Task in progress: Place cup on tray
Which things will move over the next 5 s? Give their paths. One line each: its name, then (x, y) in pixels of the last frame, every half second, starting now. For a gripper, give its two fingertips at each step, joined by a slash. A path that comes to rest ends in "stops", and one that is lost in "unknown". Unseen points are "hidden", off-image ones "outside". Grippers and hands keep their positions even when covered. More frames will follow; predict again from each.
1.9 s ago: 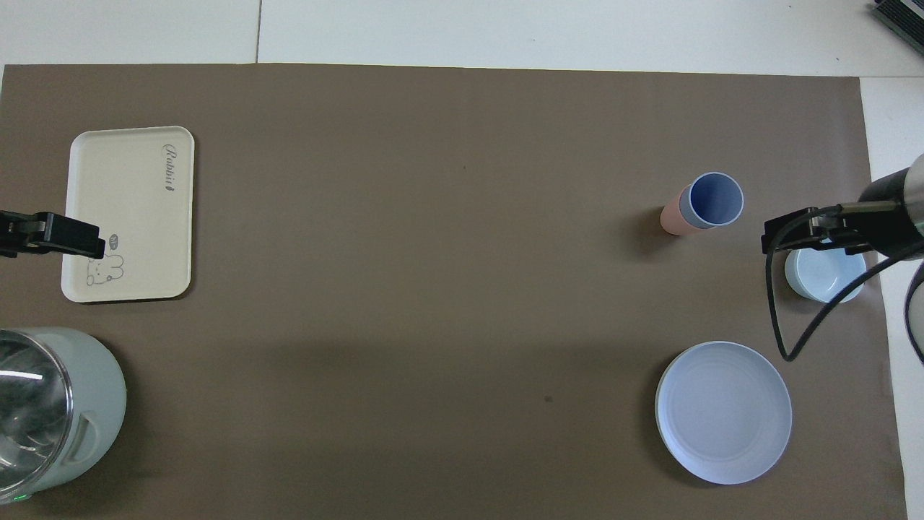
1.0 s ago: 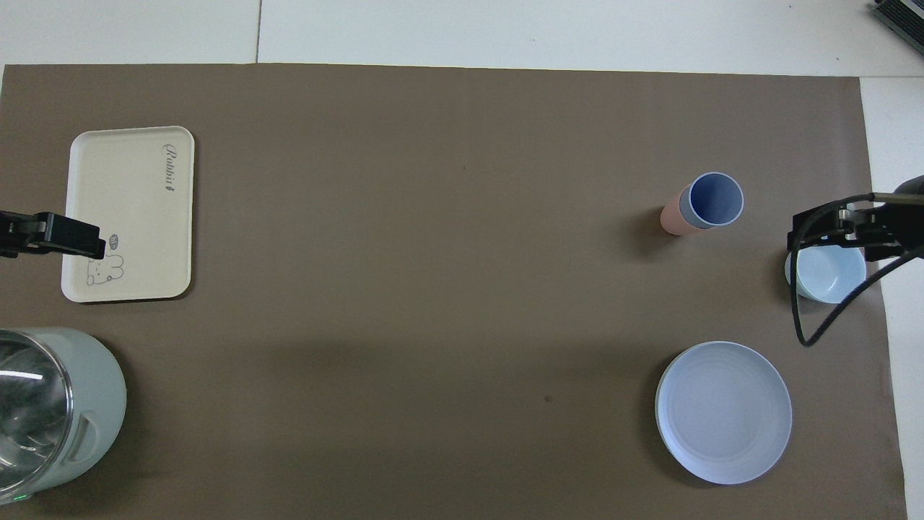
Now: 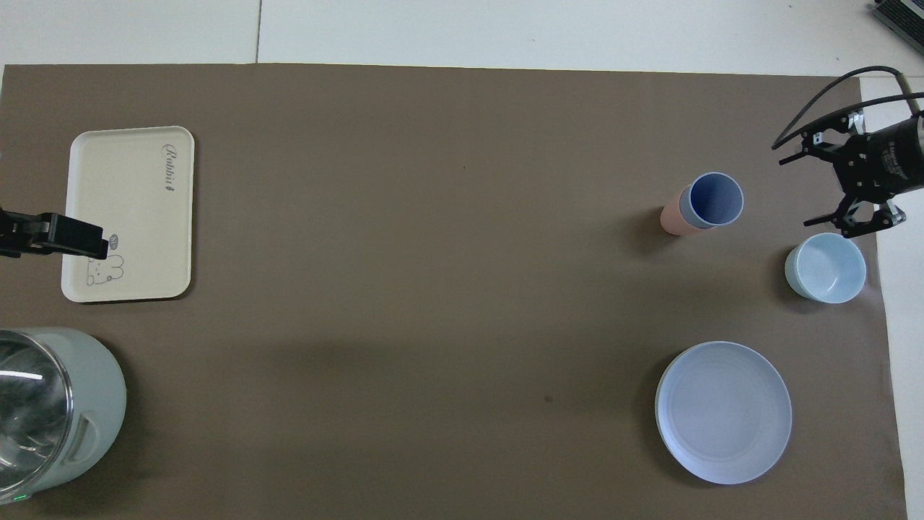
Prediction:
blue cup: (705, 204) (705, 204) (705, 204) (705, 204) (704, 204) (703, 209) (692, 217) (667, 222) (600, 225) (536, 221) (524, 220)
pink cup: (693, 209) (693, 209) (693, 209) (693, 209) (693, 210) (690, 214) (685, 219) (662, 222) (600, 225) (543, 223) (532, 222)
robot's left gripper: (98, 249)/(16, 248) (98, 249)/(16, 248) (98, 249)/(16, 248) (99, 249)/(18, 248) (100, 249)/(18, 248) (100, 249)/(18, 248) (95, 249)/(13, 249) (138, 240)/(59, 250) (312, 216)/(248, 249) (457, 204)/(405, 251) (513, 217)/(472, 250)
robot's right gripper: (808, 219)/(785, 163) (792, 212)/(772, 158) (752, 221)/(733, 174) (721, 232)/(702, 186) (705, 239)/(689, 192) (697, 243)/(682, 195) (679, 245)/(666, 200) (653, 247)/(638, 206) (596, 253)/(577, 209) (539, 255)/(523, 207) (526, 257)/(511, 208)

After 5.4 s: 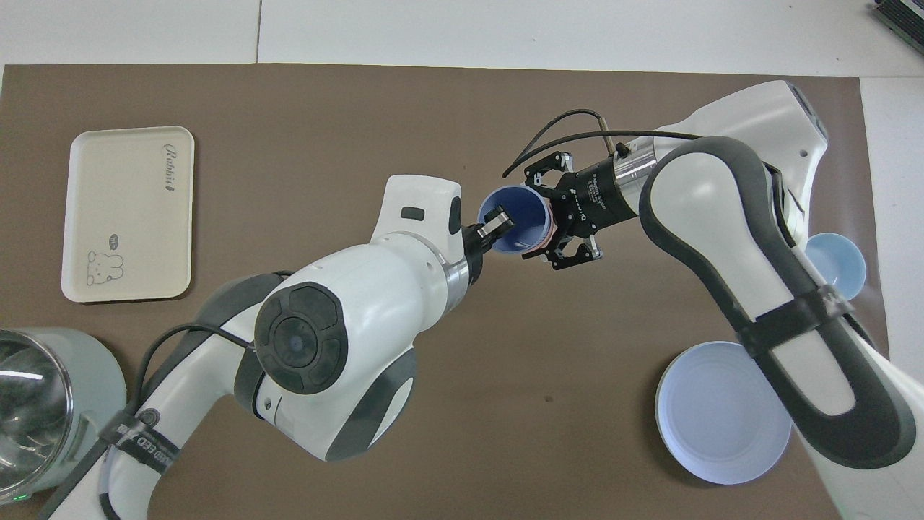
blue cup: (518, 220) (494, 200) (301, 169) (125, 197) (91, 221) (117, 226) stops
pink cup: (527, 221) (528, 212) (587, 190) (625, 188) (656, 193) (671, 197) (680, 200) (693, 204) (703, 210) stops
robot's left gripper: (496, 227)/(489, 232) (469, 213)/(466, 216) (271, 184)/(268, 187) (77, 206)/(73, 208) (55, 227)/(52, 228) (91, 230)/(88, 231) (103, 209)/(68, 221) (69, 227)/(4, 237) (169, 276)/(99, 270) (142, 269)/(63, 259) (151, 250)/(73, 240)
robot's right gripper: (525, 253)/(510, 205) (524, 243)/(512, 194) (578, 223)/(572, 174) (613, 217)/(611, 175) (640, 219)/(639, 178) (656, 222)/(655, 181) (664, 225)/(663, 185) (679, 230)/(678, 181) (712, 245)/(703, 195) (770, 243)/(739, 204) (795, 236)/(753, 208)

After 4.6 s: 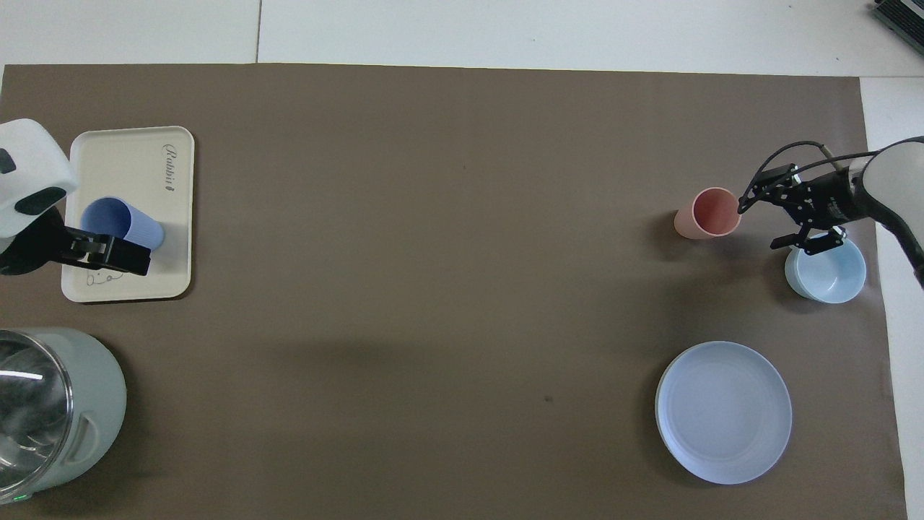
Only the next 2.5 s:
robot's left gripper: (140, 265)/(62, 254) (151, 250)/(72, 240) (143, 249)/(63, 240) (143, 249)/(64, 240) (138, 248)/(59, 241) (124, 244)/(43, 239)
robot's right gripper: (772, 242)/(739, 204) (799, 234)/(756, 208) (817, 216)/(760, 208) (798, 217)/(730, 216) (841, 221)/(765, 220) (859, 239)/(780, 238)

